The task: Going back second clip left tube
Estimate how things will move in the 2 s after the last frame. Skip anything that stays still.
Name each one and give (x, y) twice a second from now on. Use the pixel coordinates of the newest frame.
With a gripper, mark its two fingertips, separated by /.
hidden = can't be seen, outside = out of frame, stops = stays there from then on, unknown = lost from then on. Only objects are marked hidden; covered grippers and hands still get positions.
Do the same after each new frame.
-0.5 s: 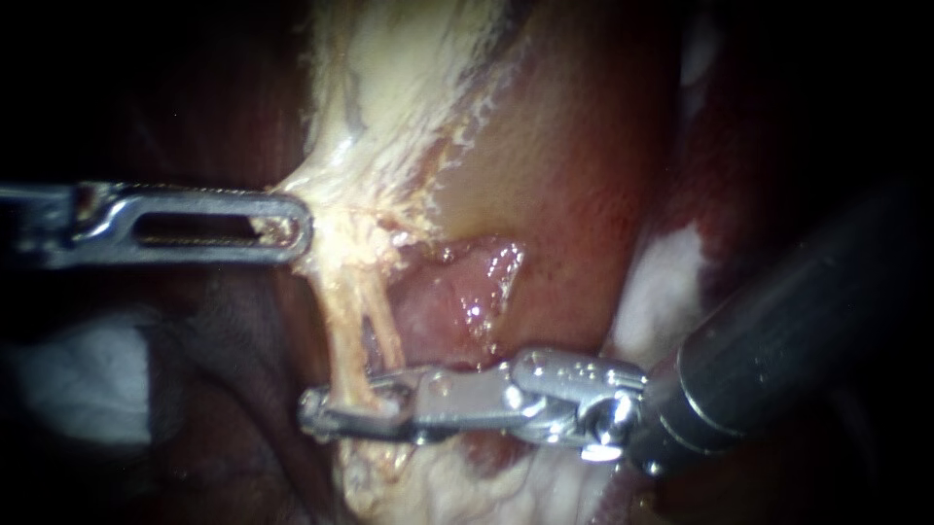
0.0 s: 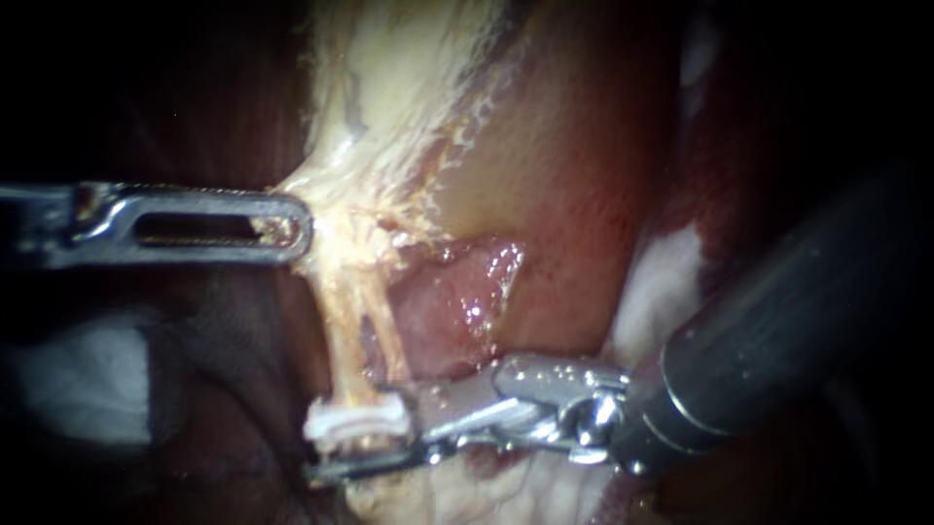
white surgical clip: (358, 421) (347, 407) (365, 407) (372, 409) (379, 412)
left gripper: (311, 232)/(302, 217) (314, 236)/(305, 222) (311, 238)/(302, 223) (322, 241)/(313, 227) (334, 245)/(324, 230)
right gripper: (315, 407)/(308, 475) (290, 379)/(289, 474) (381, 357)/(359, 458) (463, 316)/(456, 426) (545, 275)/(552, 394)

